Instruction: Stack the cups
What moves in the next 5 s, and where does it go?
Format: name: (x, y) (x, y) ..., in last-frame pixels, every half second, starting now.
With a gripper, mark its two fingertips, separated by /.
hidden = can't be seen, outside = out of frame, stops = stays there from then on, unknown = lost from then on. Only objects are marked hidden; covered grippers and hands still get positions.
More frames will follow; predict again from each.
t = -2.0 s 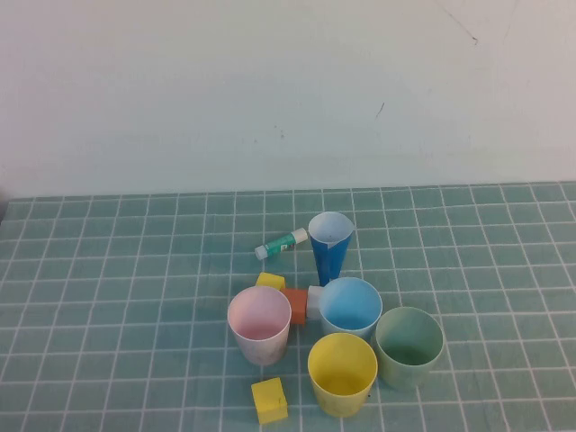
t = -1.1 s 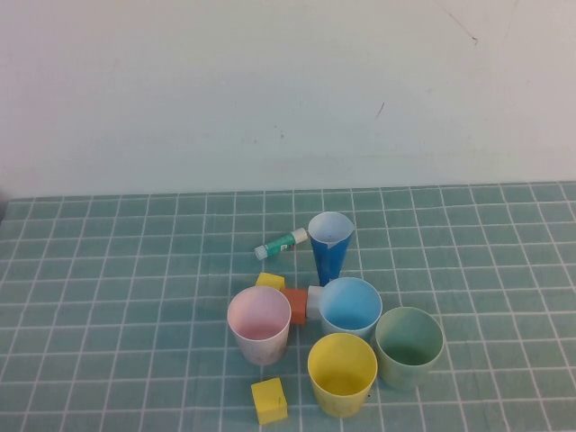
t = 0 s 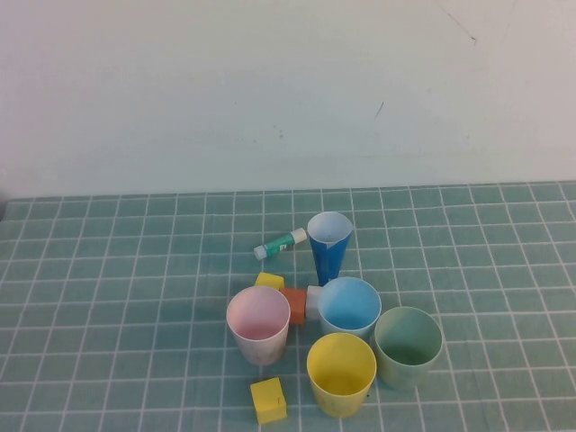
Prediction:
pink cup: (259, 325) (259, 325) (259, 325) (259, 325) (260, 317) (264, 276) (302, 299) (331, 340) (338, 365) (342, 365) (344, 365)
robot's left gripper: outside (44, 297)/(44, 297) (175, 269)/(177, 270) (210, 278)/(245, 293) (239, 311)/(243, 312) (218, 230)/(219, 230) (295, 283)/(295, 283) (312, 310)/(313, 310) (310, 318)/(333, 333) (276, 203)/(277, 204) (179, 359)/(180, 359)

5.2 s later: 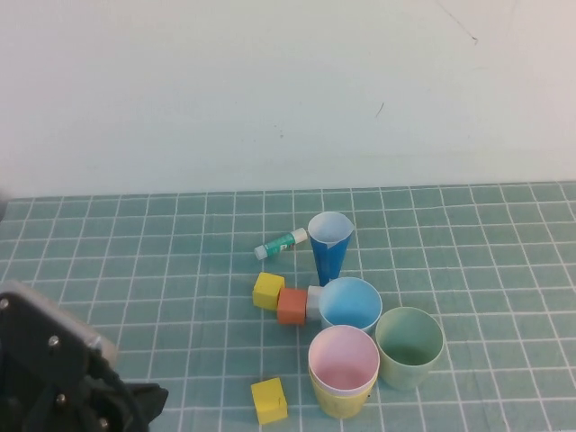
light blue cup: (350, 314) (350, 314) (350, 314) (350, 314) (364, 314) (400, 312) (420, 317) (414, 330) (411, 341) (430, 313) (423, 287)
green cup: (409, 347) (409, 347) (409, 347) (409, 347) (409, 347) (409, 347) (409, 347) (409, 347) (409, 350) (426, 323) (418, 296)
robot's left gripper: (161, 401)/(161, 401) (157, 404)/(157, 404) (149, 406)/(149, 407) (144, 409)/(144, 409) (141, 407)/(142, 408) (139, 406)/(139, 406) (138, 405)/(138, 405) (139, 404)/(139, 404) (139, 403)/(139, 403) (136, 406)/(136, 406) (134, 405)/(134, 405)
robot's right gripper: outside (484, 252)/(484, 252) (384, 269)/(400, 241) (350, 302)/(367, 278) (358, 275)/(358, 274) (412, 187)/(413, 185) (433, 282)/(434, 281) (425, 307)/(436, 295) (418, 326)/(442, 305) (439, 322)/(441, 321) (418, 286)/(419, 283)

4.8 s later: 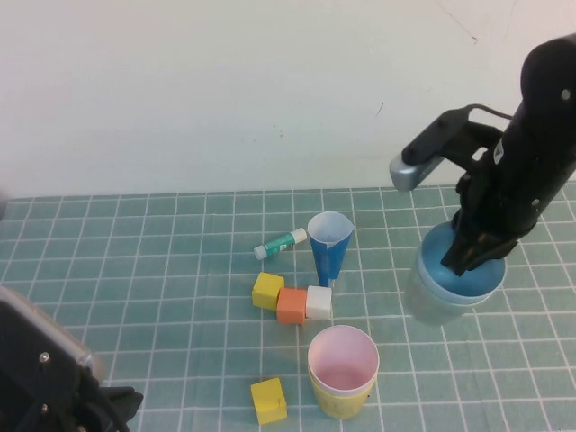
light blue cup: (457, 267) (371, 316) (344, 349) stops
green cup: (452, 277) (366, 325) (344, 358) stops
robot's left gripper: (135, 405)/(135, 406) (134, 405)/(134, 405) (133, 405)/(133, 405) (105, 392)/(105, 392) (56, 401)/(56, 401) (50, 413)/(51, 413) (50, 413)/(51, 413) (50, 414)/(50, 414) (49, 415)/(49, 415) (49, 415)/(49, 415) (56, 422)/(56, 423)
robot's right gripper: (464, 264)/(466, 262) (375, 304)/(377, 301) (362, 322)/(372, 306) (416, 250)/(416, 249) outside outside outside outside outside stops

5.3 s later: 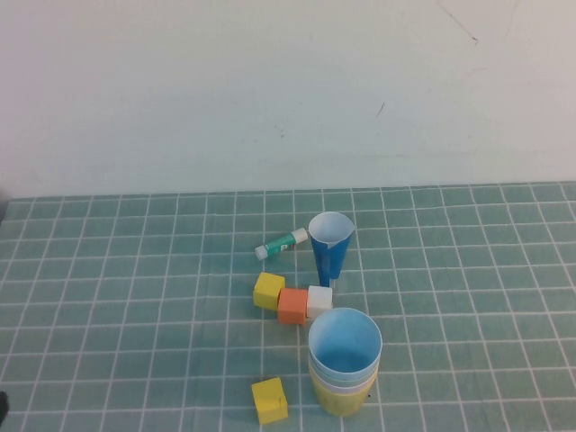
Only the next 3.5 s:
robot's left gripper: (3, 406)/(4, 406) outside outside stops

